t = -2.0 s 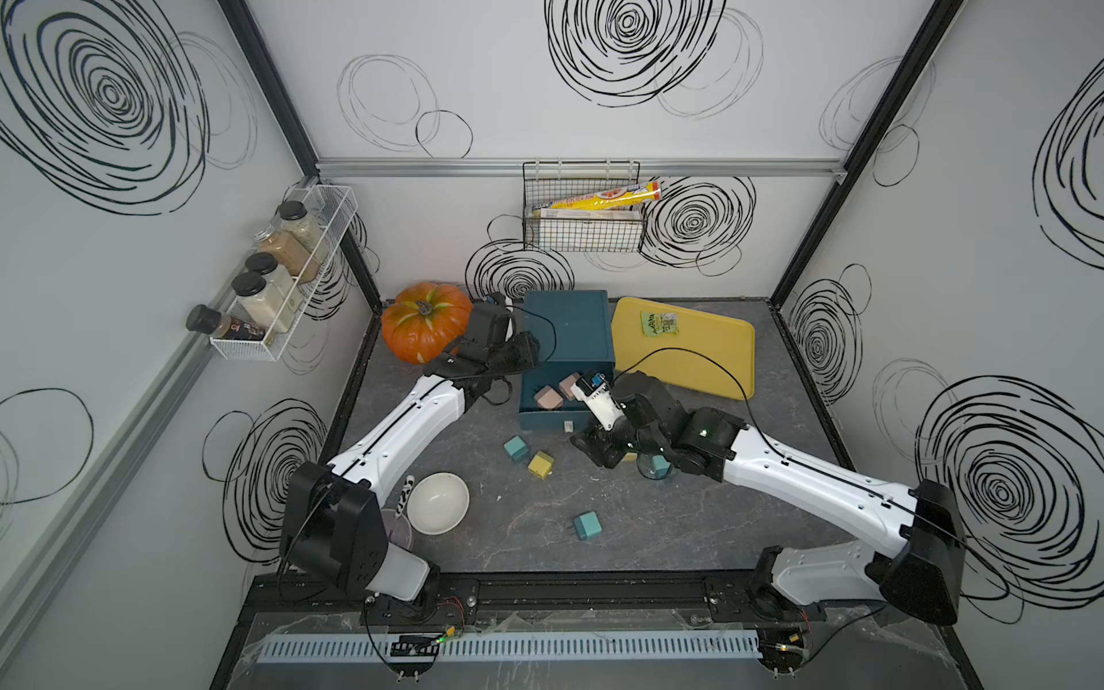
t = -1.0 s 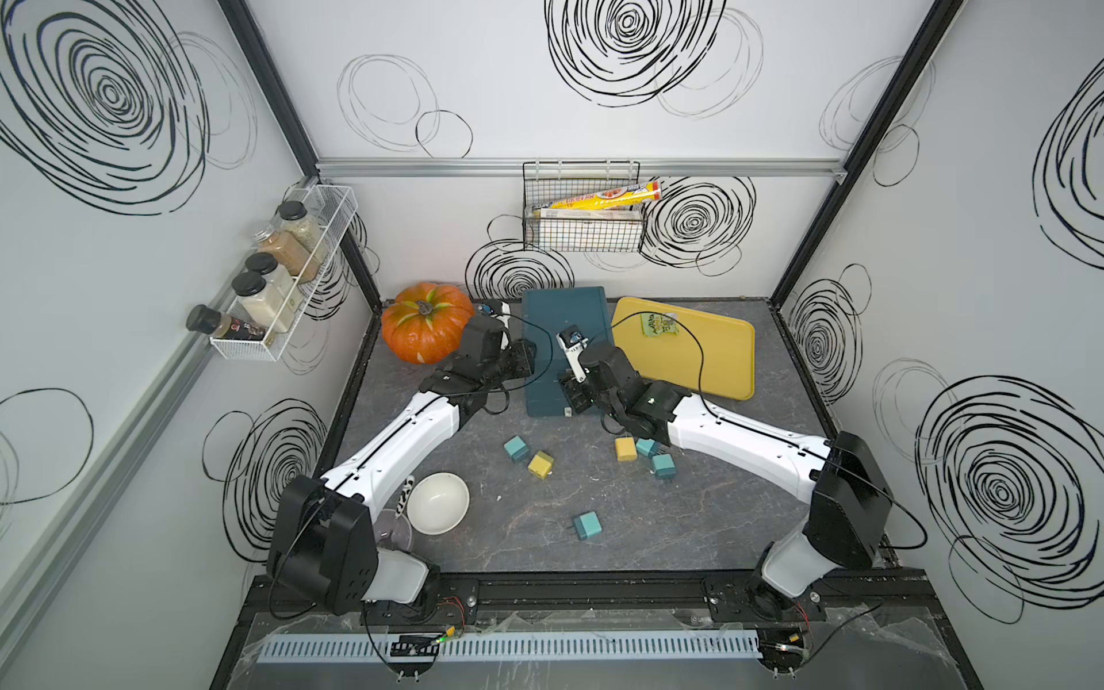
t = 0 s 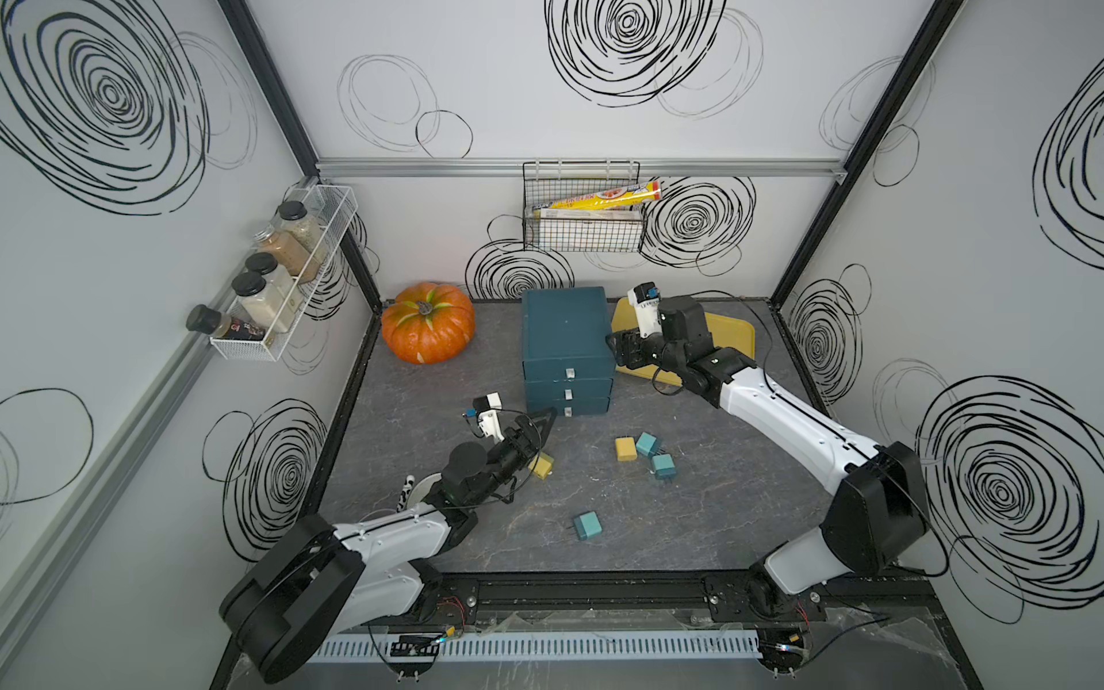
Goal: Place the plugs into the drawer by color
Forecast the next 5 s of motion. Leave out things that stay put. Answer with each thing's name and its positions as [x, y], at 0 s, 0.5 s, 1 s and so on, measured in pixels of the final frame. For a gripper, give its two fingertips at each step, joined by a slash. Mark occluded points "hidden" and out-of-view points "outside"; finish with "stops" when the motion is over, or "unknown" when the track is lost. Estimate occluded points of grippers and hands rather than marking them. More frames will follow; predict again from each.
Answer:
teal middle drawer: [568, 390] [568, 390] [568, 390] [568, 392] [566, 405] stops
robot's left gripper: [546, 421]/[554, 409] [567, 418]/[572, 404] [570, 404]/[574, 393] [569, 394]/[569, 393] [565, 429]/[565, 428] [565, 447]/[566, 445] [562, 464]/[569, 455] [562, 465]/[573, 456] [531, 449]/[548, 444] [508, 441]/[532, 438] [508, 443]/[534, 442]
robot's right gripper: [606, 339]/[631, 332] [598, 341]/[615, 336] [598, 342]/[616, 337] [598, 342]/[616, 337] [598, 342]/[615, 337] [598, 342]/[616, 337] [599, 342]/[617, 337] [607, 352]/[630, 345] [632, 408]/[654, 404] [616, 454]/[640, 447] [613, 452]/[635, 445]

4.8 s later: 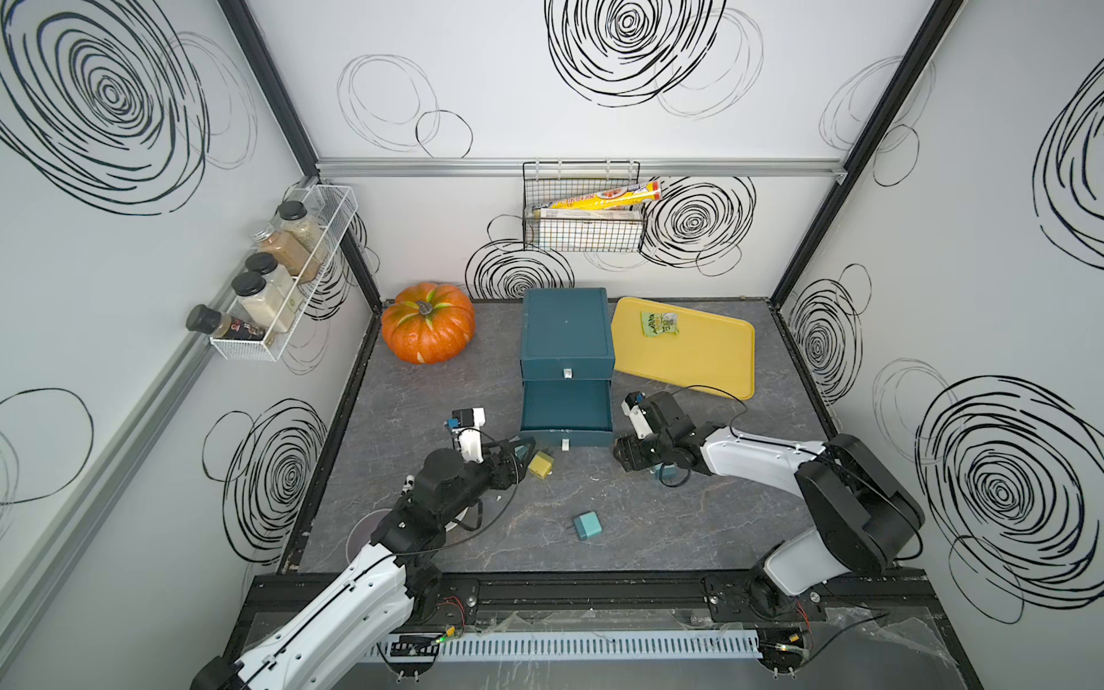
yellow cube plug: [626, 448] [632, 441] [627, 428] [609, 410] [592, 392] hidden hidden hidden hidden hidden hidden
robot's right gripper: [614, 455]/[637, 448] [617, 446]/[632, 441] [627, 416]/[639, 410] [610, 443]/[603, 434] [587, 390]/[588, 385] [580, 412]/[597, 405] [567, 398]/[584, 390] [568, 405]/[585, 396] [538, 406]/[549, 390] [545, 420]/[551, 403] [543, 417]/[549, 399]

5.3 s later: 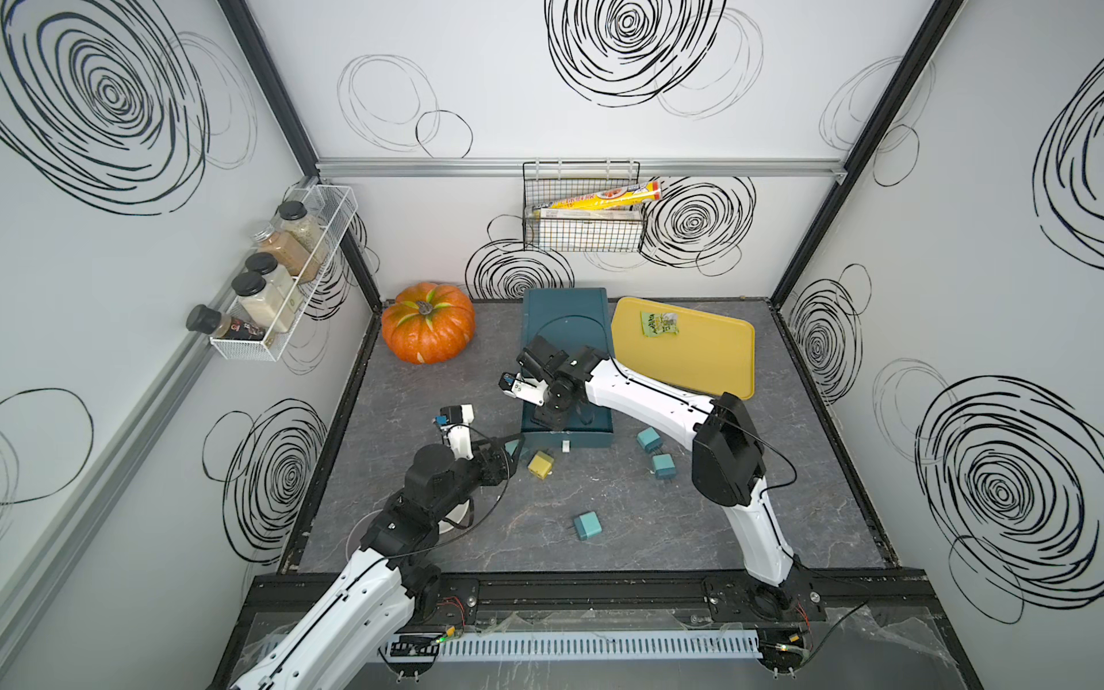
yellow cube plug: hidden [550, 414] [550, 411] [551, 406] [551, 401] [552, 397] [552, 395] [552, 392] stops
yellow cube plug: [540, 464] [540, 464] [540, 464] hidden hidden hidden hidden hidden hidden hidden [583, 442]
robot's left gripper: [497, 440]/[523, 436] [518, 463]/[547, 466] [512, 476]/[552, 482] [521, 466]/[557, 473] [527, 466]/[563, 476] [534, 464]/[562, 472] [539, 473]/[568, 483] [541, 464]/[574, 473] [550, 458]/[575, 464] [557, 470]/[575, 477] [563, 399]/[585, 405]
robot's right gripper: [544, 422]/[553, 396] [556, 397]/[572, 368] [601, 440]/[621, 413] [619, 430]/[642, 404] [623, 433]/[647, 408] [627, 434]/[651, 409] [628, 433]/[653, 408] [628, 433]/[652, 408] [628, 433]/[653, 408] [629, 432]/[654, 408] [609, 438]/[631, 418]

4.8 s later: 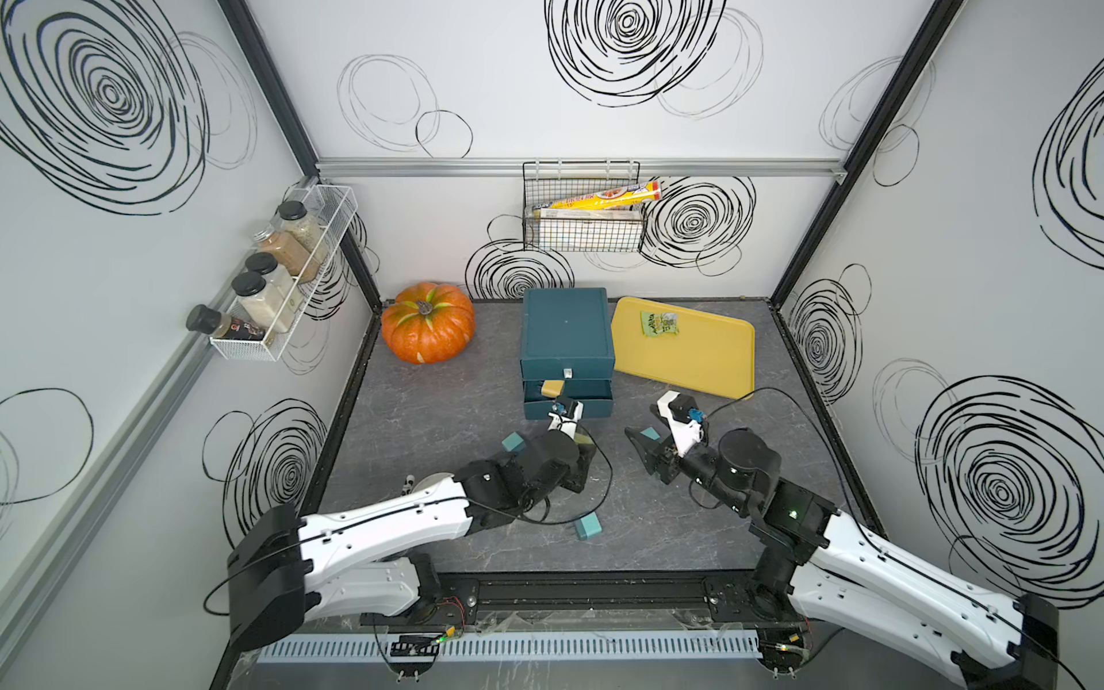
yellow cube plug: [583, 442] hidden hidden hidden hidden hidden hidden [516, 374] [522, 376] [530, 377] [544, 383]
robot's left gripper: [572, 440]/[592, 448] [575, 390]/[595, 400] [571, 381]/[588, 393] [578, 382]/[594, 395] [581, 379]/[596, 393] [591, 378]/[604, 394] [587, 378]/[602, 392] [527, 355]/[548, 359] [520, 374]/[540, 377] [524, 376]/[543, 380] [535, 380]/[553, 385]
robot's right gripper: [624, 431]/[649, 409] [620, 427]/[643, 410] [641, 425]/[663, 410] [644, 425]/[667, 410] [644, 425]/[667, 410] [644, 426]/[667, 411] [637, 427]/[659, 413] [586, 438]/[607, 426] [559, 421]/[577, 414] [564, 416]/[567, 415] [567, 433]/[568, 432]

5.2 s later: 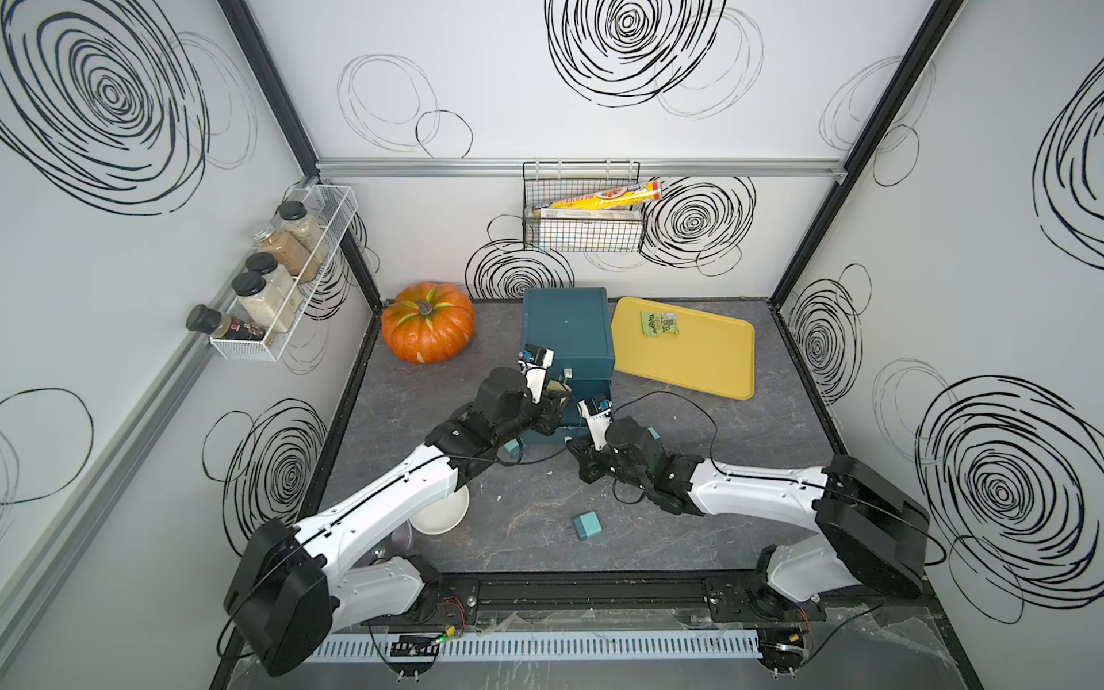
yellow cube plug: [555, 390] hidden hidden hidden hidden hidden [588, 409] [588, 409] hidden hidden hidden
robot's left gripper: [552, 389]/[570, 395] [584, 390]/[601, 401] [587, 396]/[601, 410] [584, 400]/[596, 415] [584, 398]/[598, 416] [580, 374]/[600, 392] [494, 333]/[521, 327] [505, 341]/[524, 334] [515, 339]/[526, 336] stops
robot's right gripper: [568, 443]/[570, 442] [611, 439]/[628, 430] [655, 433]/[675, 422] [654, 437]/[676, 425] [655, 438]/[679, 426] [649, 440]/[672, 427] [597, 460]/[605, 452] [582, 446]/[590, 439] [563, 416]/[571, 410] [564, 404]/[570, 398] [552, 445]/[557, 437]

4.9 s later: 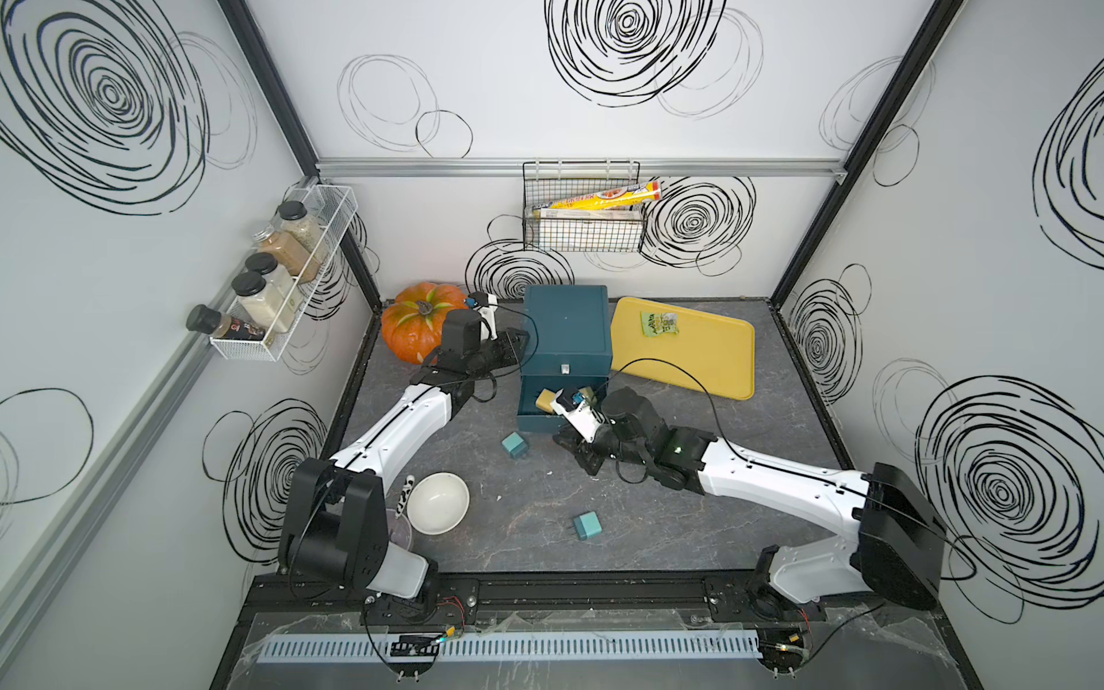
robot's left gripper: [519, 339]/[530, 336] [521, 338]/[530, 336] [521, 337]/[530, 335] [521, 337]/[530, 335] [511, 349]/[528, 344] [511, 410]/[522, 400] [554, 431]/[559, 421] [560, 426]/[566, 414] [562, 422]/[568, 412] [564, 411]/[566, 405] [566, 416]/[567, 414]
robot's right gripper: [554, 438]/[560, 430] [559, 422]/[565, 415] [561, 395]/[567, 389] [561, 392]/[567, 386] [558, 389]/[566, 382] [617, 305]/[649, 296] [597, 330]/[616, 325] stops

